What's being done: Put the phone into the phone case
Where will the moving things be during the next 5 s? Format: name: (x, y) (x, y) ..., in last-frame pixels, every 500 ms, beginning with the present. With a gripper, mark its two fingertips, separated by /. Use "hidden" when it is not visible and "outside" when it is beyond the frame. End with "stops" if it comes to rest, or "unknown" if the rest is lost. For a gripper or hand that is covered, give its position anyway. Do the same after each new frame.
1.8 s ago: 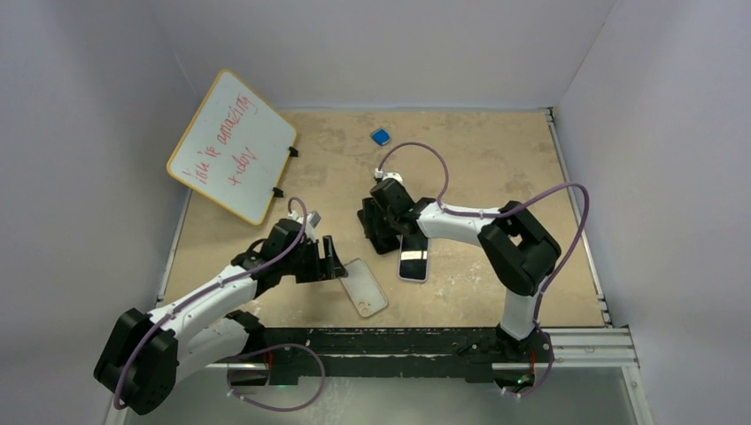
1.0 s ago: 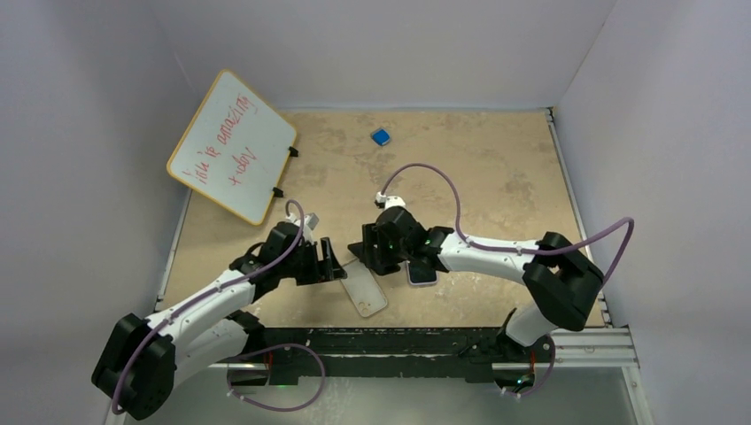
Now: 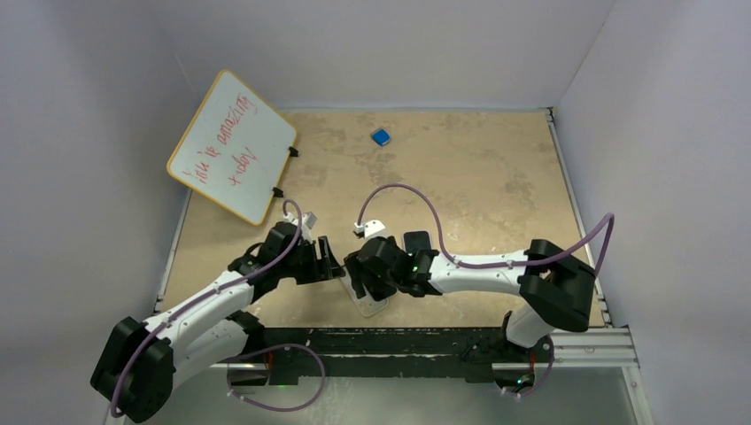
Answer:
black phone: (371, 276) (372, 275) (371, 278) (367, 284) (365, 286) (365, 286) (366, 281) (369, 269) (365, 274) (361, 281) (357, 286)
robot's left gripper: (326, 275)/(343, 271) (328, 277)/(343, 274) (334, 277)/(345, 275) (338, 276)/(346, 274) (339, 277)/(346, 275) (331, 281)/(341, 280) (332, 282)/(342, 280) (341, 283)/(347, 281) (337, 280)/(347, 277) (332, 268)/(345, 265) (334, 280)/(347, 278)
robot's right gripper: (354, 283)/(382, 269) (362, 284)/(388, 268) (357, 281)/(381, 267) (350, 289)/(374, 275) (345, 293)/(371, 278) (351, 296)/(380, 279) (354, 296)/(379, 282) (363, 280)/(388, 269) (354, 280)/(379, 273) (345, 287)/(371, 286) (342, 292)/(367, 291)

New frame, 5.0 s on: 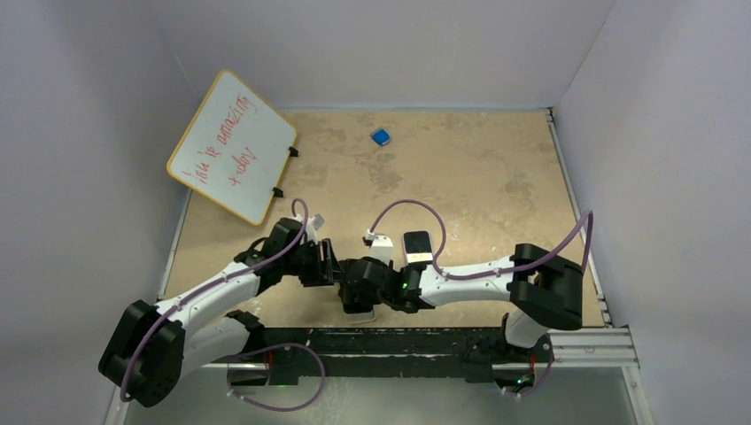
black phone: (357, 286) (356, 293) (354, 294) (355, 294) (356, 295) (357, 294) (357, 294) (357, 293) (353, 292) (361, 262) (364, 246)
pale phone case: (358, 294) (357, 295) (356, 295) (356, 296) (356, 296) (357, 295) (357, 295) (357, 294) (353, 292) (361, 262) (364, 246)
robot's left gripper: (334, 280)/(347, 278) (335, 283)/(348, 280) (337, 285)/(345, 283) (342, 292)/(343, 291) (337, 301)/(345, 298) (338, 300)/(344, 298) (344, 299)/(347, 298) (346, 300)/(348, 299) (341, 298)/(350, 294) (340, 253)/(355, 253) (342, 245)/(351, 248)
robot's right gripper: (342, 292)/(367, 291) (340, 300)/(372, 294) (353, 315)/(382, 302) (352, 311)/(374, 306) (354, 308)/(375, 304) (356, 298)/(375, 296) (355, 295)/(370, 295) (355, 294)/(366, 294) (358, 290)/(359, 290) (367, 258)/(368, 258) (372, 249)/(373, 249)

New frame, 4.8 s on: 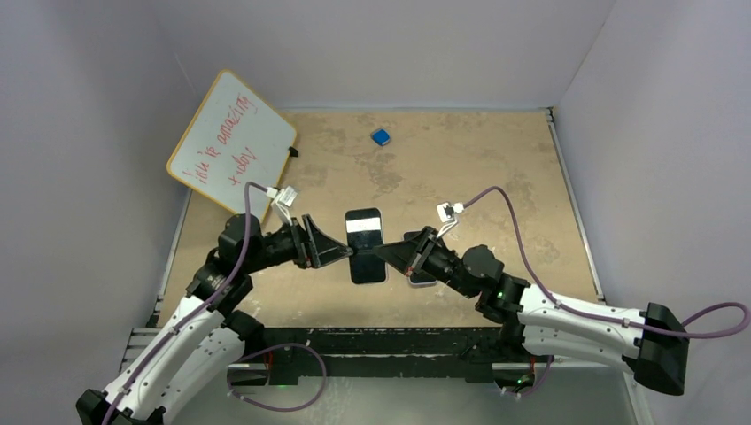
black phone: (365, 245) (361, 248) (359, 250) (361, 253) (366, 247) (365, 244) (363, 255) (362, 268) (361, 273) (361, 280) (361, 282)
pale phone case: (365, 245) (361, 248) (359, 250) (361, 253) (366, 247) (365, 244) (363, 255) (362, 268) (361, 273) (361, 279) (361, 281)
robot's left gripper: (339, 248)/(351, 249) (346, 245)/(349, 250) (349, 251)/(349, 252) (351, 255)/(353, 258) (351, 256)/(352, 258) (353, 260)/(354, 260) (345, 250)/(349, 256) (345, 242)/(349, 249) (346, 247)/(347, 248) (348, 253)/(348, 255) (349, 257)/(349, 259)
robot's right gripper: (374, 248)/(374, 248) (369, 249)/(369, 249) (366, 253)/(366, 252) (364, 257)/(364, 257) (375, 247)/(375, 246) (371, 246)/(373, 245) (367, 253)/(367, 253) (368, 270)/(368, 269) (366, 275)/(368, 268) (362, 266)/(365, 255) (362, 260)/(364, 256)

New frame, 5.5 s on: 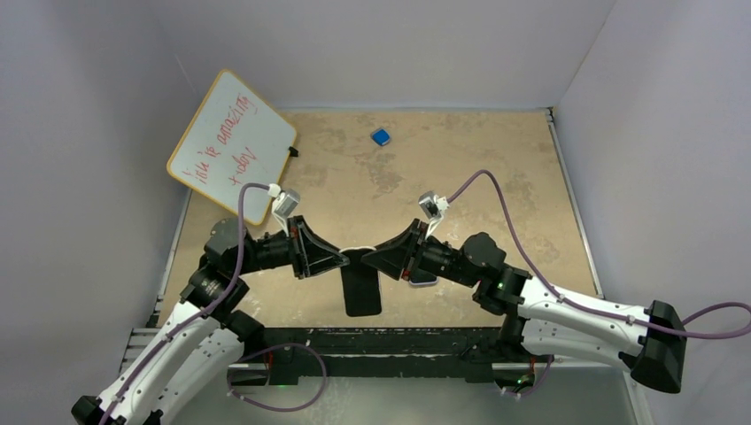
black phone: (361, 282) (361, 274) (361, 265) (350, 242) (340, 229) (336, 227) (352, 239) (370, 258) (374, 266) (379, 272) (379, 272)
pale phone case: (361, 282) (361, 274) (361, 265) (350, 242) (340, 229) (336, 227) (352, 239) (370, 258) (374, 265) (379, 271) (379, 271)
robot's left gripper: (348, 253)/(348, 255) (348, 255)/(348, 257) (345, 247)/(345, 248) (325, 223)/(326, 223) (313, 218)/(313, 218) (304, 216)/(304, 216) (282, 219)/(298, 222) (322, 237)/(333, 245) (335, 253)/(339, 265) (339, 266)/(339, 268) (340, 273)/(339, 276)
robot's right gripper: (362, 257)/(364, 253) (361, 256)/(362, 256) (356, 273)/(363, 255) (367, 264)/(377, 257) (353, 239)/(356, 240) (344, 238)/(345, 238) (372, 227)/(373, 227) (386, 260)/(385, 259) (390, 266)/(389, 265) (396, 266)/(394, 264) (392, 261)/(390, 260)

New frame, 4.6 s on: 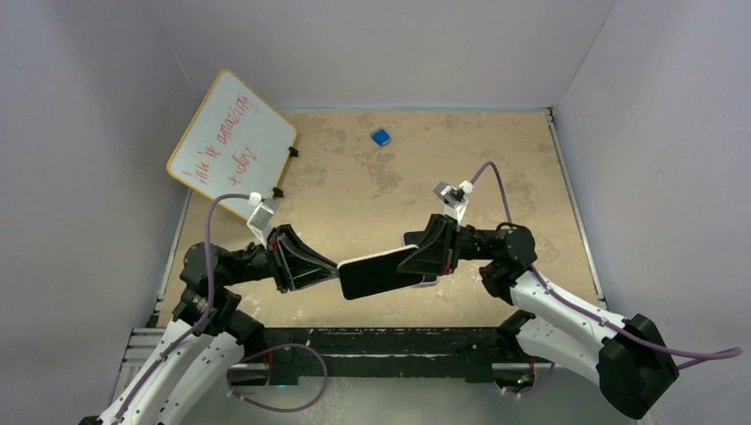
black phone: (380, 272) (379, 272) (378, 269) (378, 268) (378, 267) (376, 258) (375, 245) (374, 235) stops
pale phone case: (380, 271) (379, 271) (378, 267) (378, 267) (378, 266) (376, 257) (375, 245) (374, 235) stops
robot's left gripper: (340, 267)/(340, 270) (341, 274)/(339, 277) (344, 260)/(336, 280) (340, 248)/(341, 250) (343, 261)/(342, 263) (343, 246)/(339, 268) (345, 246)/(346, 248) (340, 243)/(351, 249) (342, 249)/(350, 251) (342, 246)/(349, 246) (342, 246)/(346, 246)
robot's right gripper: (397, 266)/(395, 264) (393, 260)/(390, 260) (393, 252)/(390, 251) (391, 247)/(389, 245) (391, 248)/(388, 247) (391, 246)/(389, 245) (385, 234)/(384, 232) (387, 226)/(387, 225) stops

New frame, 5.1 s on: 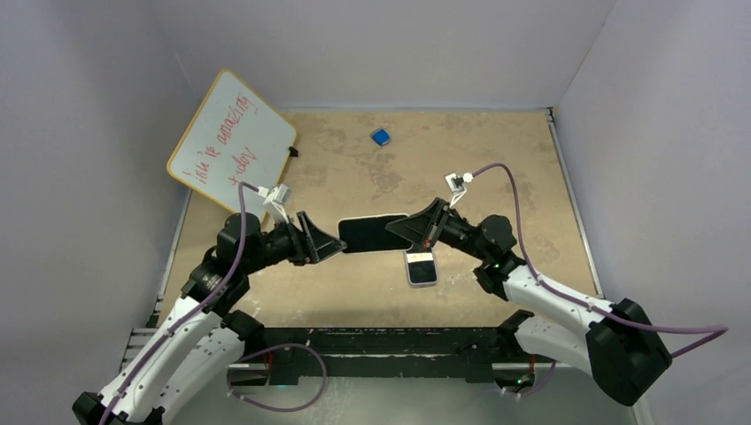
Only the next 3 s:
black phone: (375, 234) (365, 240) (354, 254) stops
pale phone case: (375, 234) (365, 240) (354, 255) (351, 261) stops
robot's left gripper: (332, 244)/(345, 243) (296, 232)/(323, 240) (291, 232)/(319, 242) (290, 232)/(319, 241) (286, 233)/(315, 241) (274, 221)/(306, 229) (274, 217)/(306, 225)
robot's right gripper: (387, 224)/(387, 223) (371, 229)/(372, 230) (355, 246)/(356, 246) (349, 247)/(357, 249) (353, 233)/(374, 235) (376, 209)/(402, 207) (403, 200)/(429, 196)

